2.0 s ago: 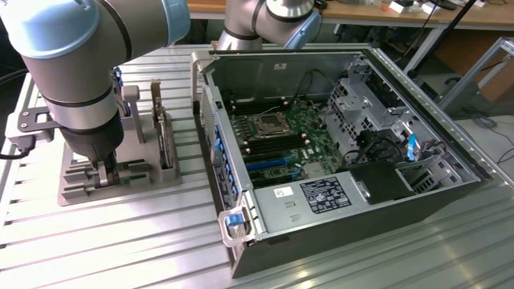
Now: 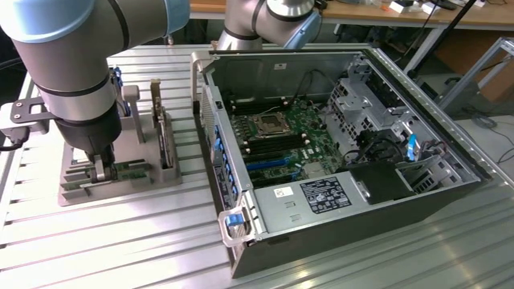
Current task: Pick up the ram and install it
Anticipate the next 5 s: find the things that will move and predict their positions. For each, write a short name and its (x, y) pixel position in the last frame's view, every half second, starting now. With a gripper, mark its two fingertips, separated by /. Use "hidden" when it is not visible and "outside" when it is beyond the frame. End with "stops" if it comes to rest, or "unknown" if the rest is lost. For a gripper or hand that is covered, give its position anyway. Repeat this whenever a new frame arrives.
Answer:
green RAM stick: (104, 180) (104, 179) (103, 177) (103, 176) (102, 175) (101, 174) (101, 173) (100, 172) stops
gripper: (109, 176)/(110, 177) (109, 175)/(109, 176) (108, 173)/(108, 174) (108, 172)/(108, 174) (107, 171)/(107, 172) (107, 170)/(107, 171) (106, 169)/(106, 170) stops

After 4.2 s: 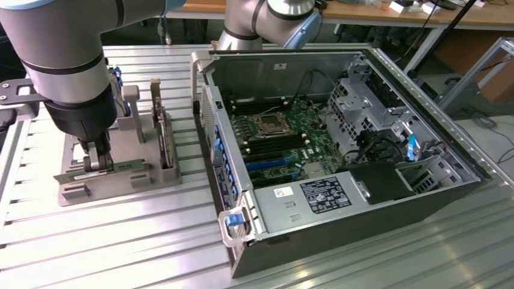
gripper: (105, 167)/(105, 168) (105, 166)/(105, 167) (104, 165)/(105, 166) (104, 164)/(104, 165) (103, 163)/(104, 164) (103, 162)/(103, 163) (103, 161)/(103, 162) stops

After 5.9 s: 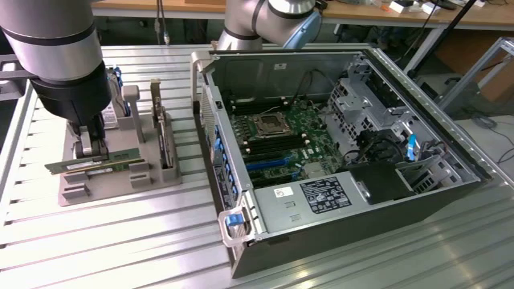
green RAM stick: (93, 161) (93, 160) (92, 158) (91, 157) (90, 156) (90, 155) (89, 153) (88, 152) (88, 151) stops
gripper: (100, 156)/(100, 157) (100, 155)/(100, 156) (99, 154)/(99, 155) (99, 153)/(99, 154) (98, 151)/(98, 153) (97, 150)/(98, 151) (97, 148)/(97, 150) (96, 147)/(96, 148) (96, 146)/(96, 147) stops

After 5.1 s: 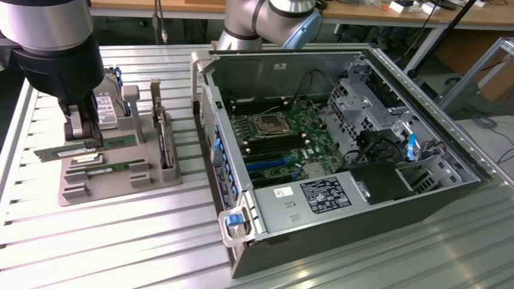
green RAM stick: (86, 148) (85, 146) (84, 144) (83, 142) (82, 141) (81, 139) (80, 137) (78, 134) (77, 131) (75, 128) (73, 125)
gripper: (94, 142)/(94, 144) (94, 141)/(94, 143) (93, 140)/(93, 141) (92, 137)/(92, 138) (91, 135)/(91, 137) (90, 133)/(90, 135) (89, 131)/(89, 133) (87, 128)/(88, 130) (86, 125)/(86, 127) (85, 122)/(85, 123) (83, 119)/(83, 120)

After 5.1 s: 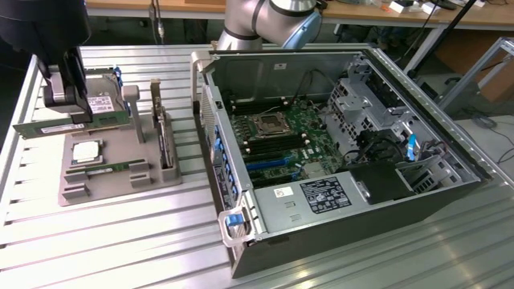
green RAM stick: (73, 124) (71, 120) (68, 116) (66, 112) (64, 109) (63, 107) (62, 104) (60, 100) (59, 98) (69, 96) (85, 94)
gripper: (83, 118)/(83, 119) (82, 116)/(82, 117) (80, 112)/(80, 113) (77, 104)/(77, 106) (75, 102)/(75, 103) (75, 100)/(75, 101) (73, 98)/(73, 99) (72, 93)/(72, 95) (70, 89)/(70, 91) (79, 88)/(79, 90) (97, 87)/(97, 89)

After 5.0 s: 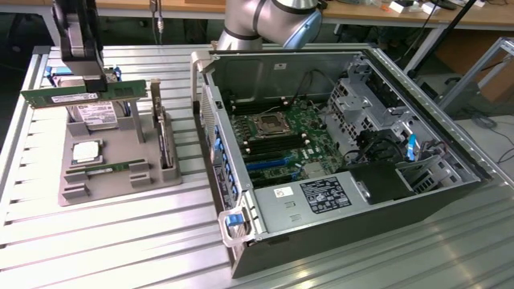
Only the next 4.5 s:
green RAM stick: (85, 94) (96, 93) (106, 92) (116, 92) (124, 90) (130, 90) (135, 90) (141, 89) (146, 89) (150, 89)
gripper: (97, 87)/(97, 89) (108, 86)/(108, 88) (117, 86)/(117, 87) (128, 85)/(128, 86) (135, 84)/(135, 85) (140, 84)/(140, 85) (145, 84)/(145, 85) (152, 83)/(152, 84) (156, 83)/(156, 84) (160, 83)/(160, 84)

